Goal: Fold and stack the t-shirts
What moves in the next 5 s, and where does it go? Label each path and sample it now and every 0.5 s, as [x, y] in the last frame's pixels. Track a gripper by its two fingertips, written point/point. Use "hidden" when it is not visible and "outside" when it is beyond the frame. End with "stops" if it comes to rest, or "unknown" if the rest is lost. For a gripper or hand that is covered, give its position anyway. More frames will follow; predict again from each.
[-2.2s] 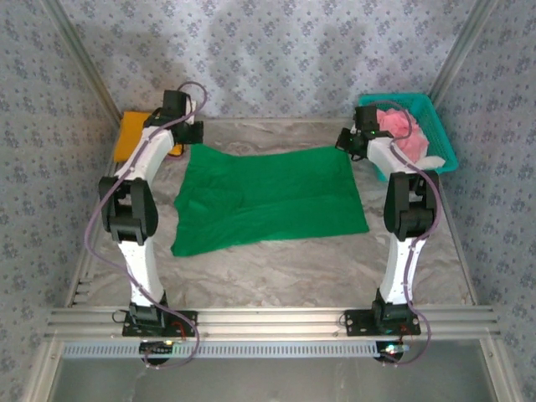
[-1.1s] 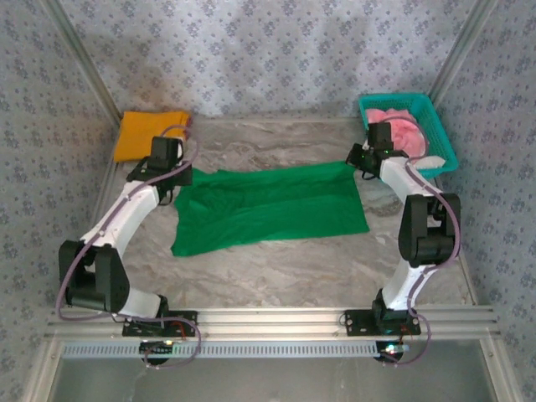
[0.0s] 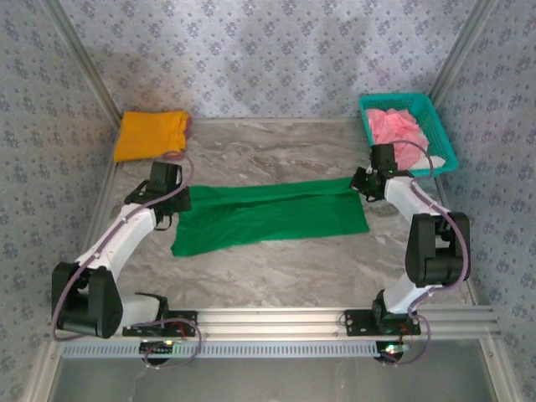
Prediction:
robot's left gripper: [178, 199]/[178, 199] [170, 205]/[184, 202] [193, 193]/[209, 192] [213, 196]/[227, 197] [225, 201]/[225, 201] [230, 205]/[230, 205] [230, 227]/[241, 227] [206, 211]/[221, 209] [204, 221]/[209, 220] [212, 191]/[216, 190] [232, 141]/[238, 140]
robot's right gripper: [359, 184]/[359, 184] [363, 185]/[370, 188] [337, 188]/[338, 188] [336, 187]/[337, 187] [336, 187]/[337, 187] [338, 187]/[339, 187] [338, 189]/[339, 189] [338, 189]/[338, 189] [332, 188]/[332, 188] [336, 209]/[337, 210] [303, 244]/[303, 244]

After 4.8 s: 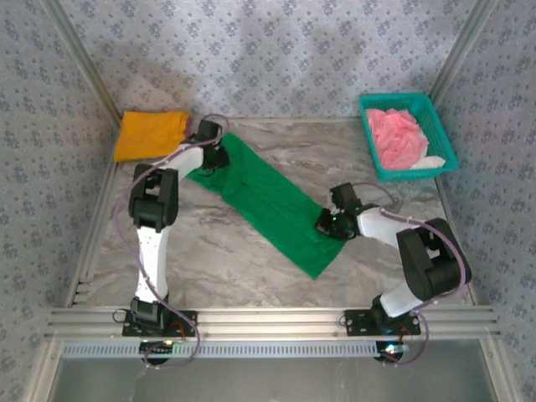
robot's left gripper: [219, 164]/[224, 162] [229, 135]/[236, 134] [222, 174]/[228, 172] [228, 169]/[233, 166] [256, 150]/[261, 148] [232, 137]/[243, 135] [221, 214]/[233, 212] [235, 258]/[248, 255] [238, 261]/[251, 258] [235, 263]/[247, 259] [234, 266]/[246, 263]
robot's right gripper: [319, 230]/[319, 230] [302, 220]/[302, 221] [281, 186]/[282, 186] [278, 188]/[278, 188] [285, 197]/[286, 198] [292, 181]/[292, 181] [290, 222]/[299, 223] [303, 263]/[313, 266] stops

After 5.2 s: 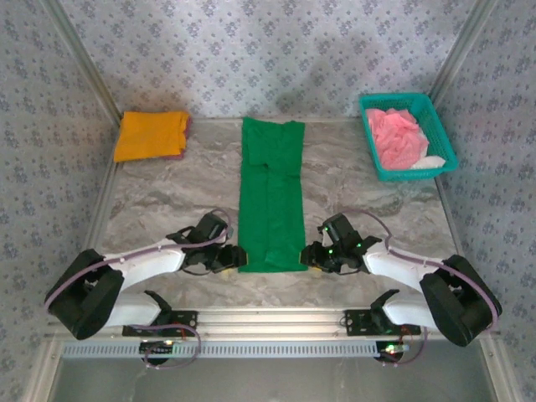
green t-shirt: [272, 197] [272, 197] [272, 197] [271, 198] [271, 198] [271, 197] [270, 197] [269, 191] [269, 182] stops
robot's left gripper: [234, 266]/[246, 263] [235, 266]/[247, 263] [245, 265]/[255, 263] [245, 264]/[246, 264] [245, 263]/[245, 263] [244, 259]/[244, 258] [247, 278]/[247, 278] [242, 227]/[243, 227] [243, 198]/[243, 198] [244, 176]/[248, 176] [231, 164]/[246, 164]
robot's right gripper: [301, 261]/[309, 264] [301, 261]/[309, 264] [301, 261]/[310, 264] [302, 260]/[309, 264] [289, 267]/[297, 270] [291, 260]/[292, 260] [300, 280]/[301, 280] [304, 228]/[305, 228] [292, 190]/[293, 190] [291, 175]/[292, 175] [293, 166]/[301, 168]

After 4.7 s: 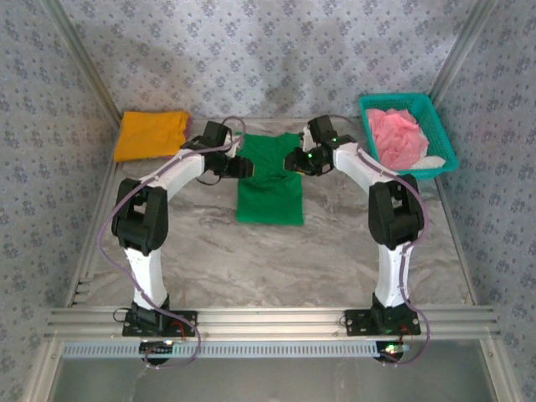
green t-shirt: [269, 179] [269, 179] [269, 179] [269, 180] [267, 183] [265, 186] [264, 192] [265, 198] stops
robot's left gripper: [238, 172]/[250, 172] [243, 180]/[250, 180] [257, 184]/[262, 184] [237, 177]/[244, 176] [246, 213]/[248, 213] [244, 220]/[245, 220] [240, 229]/[242, 228] [228, 229]/[240, 228] [213, 246]/[229, 240] [228, 245]/[242, 240] [231, 244]/[245, 238]
robot's right gripper: [287, 167]/[295, 170] [290, 183]/[290, 183] [285, 179]/[285, 180] [289, 167]/[289, 167] [279, 204]/[280, 204] [279, 200]/[279, 201] [281, 225]/[282, 225] [286, 217]/[288, 218] [301, 234]/[311, 239] [295, 237]/[305, 242] [291, 236]/[300, 241]

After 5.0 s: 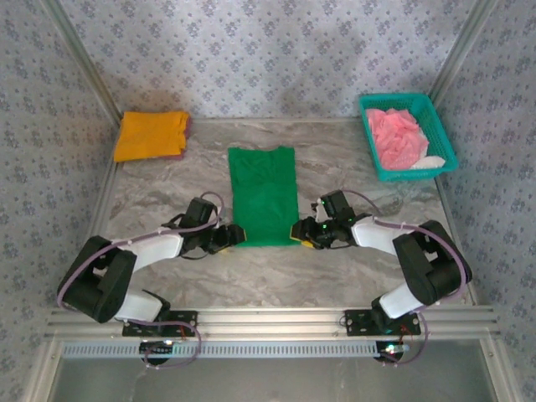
robot's left gripper: [231, 244]/[245, 238] [234, 242]/[247, 237] [239, 240]/[250, 236] [241, 241]/[243, 240] [242, 240]/[242, 240] [242, 240]/[242, 240] [242, 240]/[242, 240] [239, 238]/[239, 238] [238, 250]/[238, 250] [241, 194]/[241, 194] [241, 181]/[241, 180]
robot's right gripper: [291, 236]/[300, 241] [290, 236]/[299, 241] [290, 236]/[298, 241] [292, 238]/[301, 243] [294, 238]/[304, 243] [293, 236]/[303, 240] [294, 239]/[296, 240] [294, 235]/[294, 235] [296, 252]/[296, 252] [291, 190]/[292, 190] [292, 175]/[292, 175]

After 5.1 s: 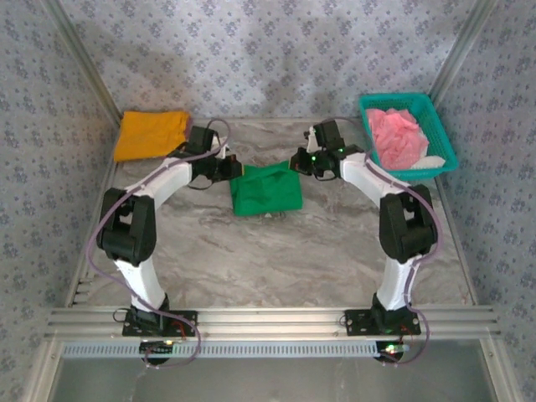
green t-shirt: [265, 188] [265, 186] [266, 187] [265, 190] [264, 191] [264, 191] [264, 191] [264, 190] [263, 189] [257, 186] [242, 171]
robot's left gripper: [241, 173]/[242, 172] [228, 150]/[239, 147] [254, 195]/[254, 195] [248, 201]/[248, 201] [258, 185]/[258, 185] [228, 174]/[235, 171] [224, 196]/[235, 191] [231, 197]/[244, 192] [243, 191]/[252, 187] [246, 187]/[248, 187] [223, 161]/[224, 162]
robot's right gripper: [291, 166]/[292, 167] [287, 138]/[294, 141] [277, 186]/[277, 186] [278, 195]/[278, 195] [269, 182]/[270, 183] [275, 178]/[275, 178] [277, 186]/[278, 186] [279, 188]/[279, 188] [278, 188]/[279, 188] [276, 187]/[278, 188] [282, 153]/[293, 157]

